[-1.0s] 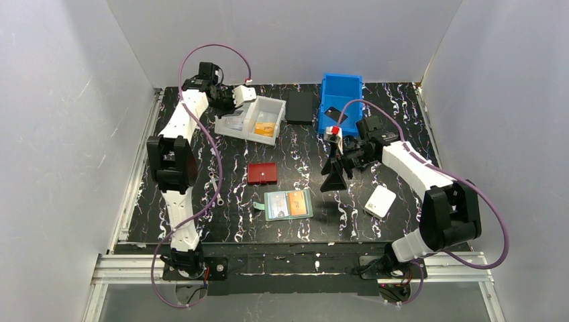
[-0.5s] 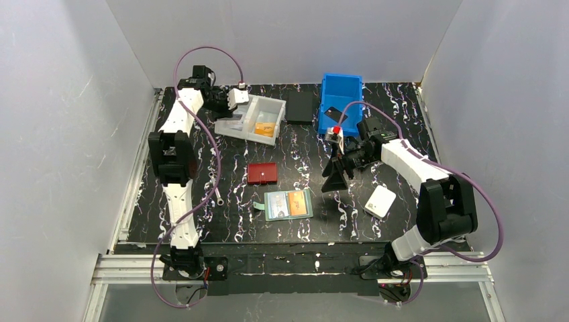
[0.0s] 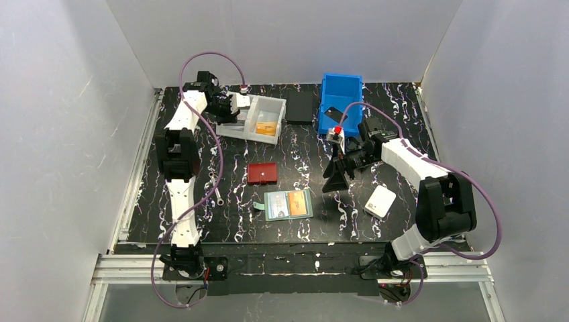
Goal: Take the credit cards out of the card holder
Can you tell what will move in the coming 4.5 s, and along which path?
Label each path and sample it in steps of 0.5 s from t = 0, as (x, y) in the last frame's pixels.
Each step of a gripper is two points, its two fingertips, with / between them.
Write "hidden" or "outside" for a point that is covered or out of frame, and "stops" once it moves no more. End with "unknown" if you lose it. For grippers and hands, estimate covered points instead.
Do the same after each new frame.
robot's left gripper: (237, 122)/(237, 123) (237, 121)/(238, 127) (228, 88)/(236, 98) (233, 135)/(247, 134) (263, 200)/(277, 201) (260, 204)/(280, 203) (252, 208)/(268, 204) (260, 212)/(281, 209) (264, 212)/(284, 209) (265, 215)/(285, 210)
robot's right gripper: (322, 189)/(323, 176) (322, 189)/(323, 176) (322, 189)/(323, 176) (329, 187)/(331, 170) (327, 189)/(328, 172) (327, 189)/(328, 172) (326, 189)/(327, 172) (326, 192)/(326, 175) (321, 199)/(320, 181) (313, 205)/(313, 190)

